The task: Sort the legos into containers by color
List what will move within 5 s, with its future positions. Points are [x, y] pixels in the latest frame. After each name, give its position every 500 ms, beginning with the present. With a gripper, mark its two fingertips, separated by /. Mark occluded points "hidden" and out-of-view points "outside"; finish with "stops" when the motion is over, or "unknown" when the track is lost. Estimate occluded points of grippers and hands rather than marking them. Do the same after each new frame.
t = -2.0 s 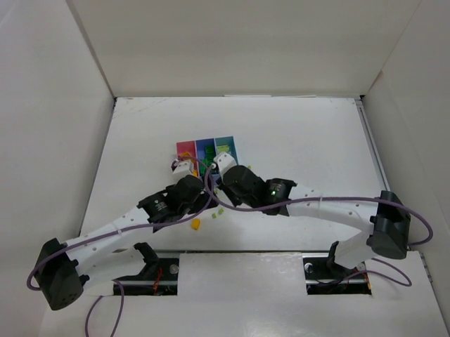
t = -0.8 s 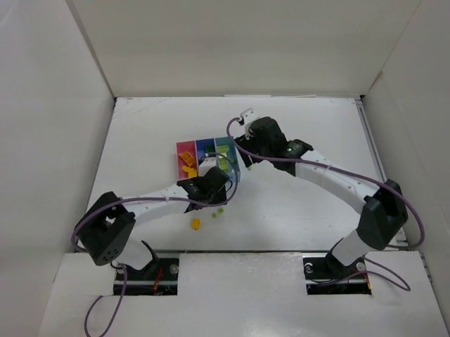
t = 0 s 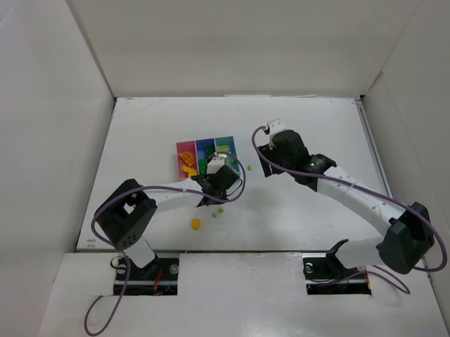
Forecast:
robot's left gripper: [218, 197]/[220, 197] [231, 169]/[234, 169] [224, 155]/[236, 155] [199, 162]/[225, 158] [176, 197]/[199, 185] [174, 197]/[197, 184] [185, 193]/[208, 182] [196, 172]/[216, 160] [183, 167]/[203, 151] [183, 171]/[205, 157] [201, 191]/[224, 185]
robot's right gripper: [263, 164]/[280, 157] [279, 175]/[296, 169] [273, 183]/[289, 175] [239, 210]/[250, 196] [222, 220]/[228, 208] [217, 213]/[221, 207] [229, 209]/[232, 206] [247, 187]/[249, 184] [232, 159]/[234, 156] [218, 142]/[222, 138] [221, 147]/[232, 139]

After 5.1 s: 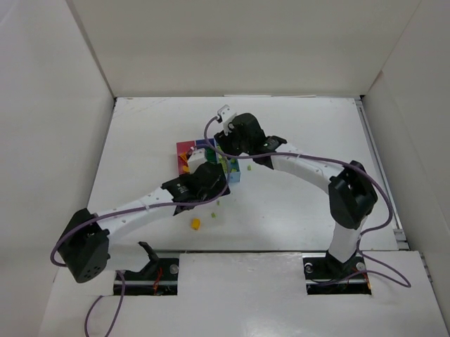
robot's left gripper: [203, 192]/[226, 187] [209, 210]/[225, 209] [211, 217]/[220, 216] [214, 214]/[216, 214] [221, 196]/[223, 196] [216, 150]/[218, 150] [212, 149]/[229, 147] [196, 154]/[222, 148] [182, 167]/[208, 159] [174, 171]/[200, 161] [180, 180]/[205, 172]
robot's right gripper: [222, 148]/[233, 139] [238, 157]/[250, 149] [247, 164]/[259, 157] [252, 164]/[264, 157] [263, 162]/[277, 156] [265, 162]/[278, 156] [258, 167]/[270, 161] [247, 169]/[257, 164] [245, 169]/[253, 165] [248, 166]/[250, 165] [249, 149]/[251, 148]

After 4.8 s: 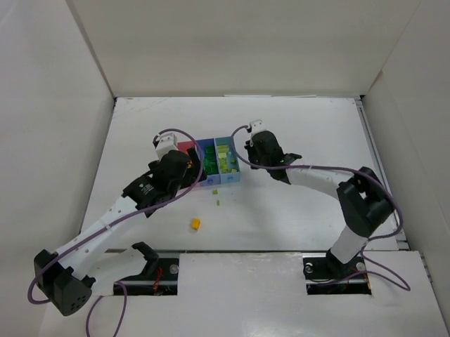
small lime green lego: [218, 203] [218, 203] [218, 203] hidden hidden hidden hidden [235, 167] hidden [235, 167] [235, 167]
robot's left gripper: [177, 177]/[202, 169] [186, 184]/[211, 178] [198, 190]/[222, 188] [211, 203]/[224, 204] [219, 201]/[222, 201] [225, 193]/[227, 193] [226, 152]/[234, 151] [213, 155]/[234, 152] [181, 186]/[206, 175] [172, 200]/[193, 184] [171, 207]/[192, 190]
robot's right gripper: [250, 158]/[251, 157] [230, 155]/[233, 153] [230, 152]/[240, 145] [258, 158]/[269, 153] [266, 159]/[278, 155] [273, 157]/[285, 153] [283, 158]/[295, 155] [274, 165]/[285, 161] [230, 195]/[239, 187] [215, 198]/[223, 190] [211, 194]/[221, 188]

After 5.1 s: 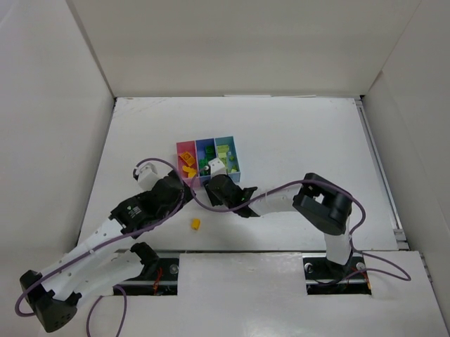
orange lego brick: [195, 224] [195, 224] [195, 224] [195, 224] [195, 224] [195, 224] [195, 226] hidden hidden [190, 163] [190, 163]
robot's left gripper: [171, 207]/[192, 190] [171, 207]/[192, 191] [178, 212]/[199, 198] [181, 216]/[203, 202] [182, 222]/[203, 208] [183, 229]/[204, 218] [189, 227]/[198, 224] [196, 204]/[203, 201] [182, 152]/[188, 149] [174, 154]/[196, 145] [162, 160]/[186, 146]
robot's right gripper: [210, 193]/[220, 188] [213, 191]/[217, 189] [222, 170]/[226, 168] [227, 156]/[232, 153] [221, 159]/[233, 153] [251, 169]/[264, 164] [267, 170]/[280, 168] [277, 169]/[290, 168] [287, 165]/[301, 165] [292, 165]/[307, 165] [292, 162]/[316, 162]

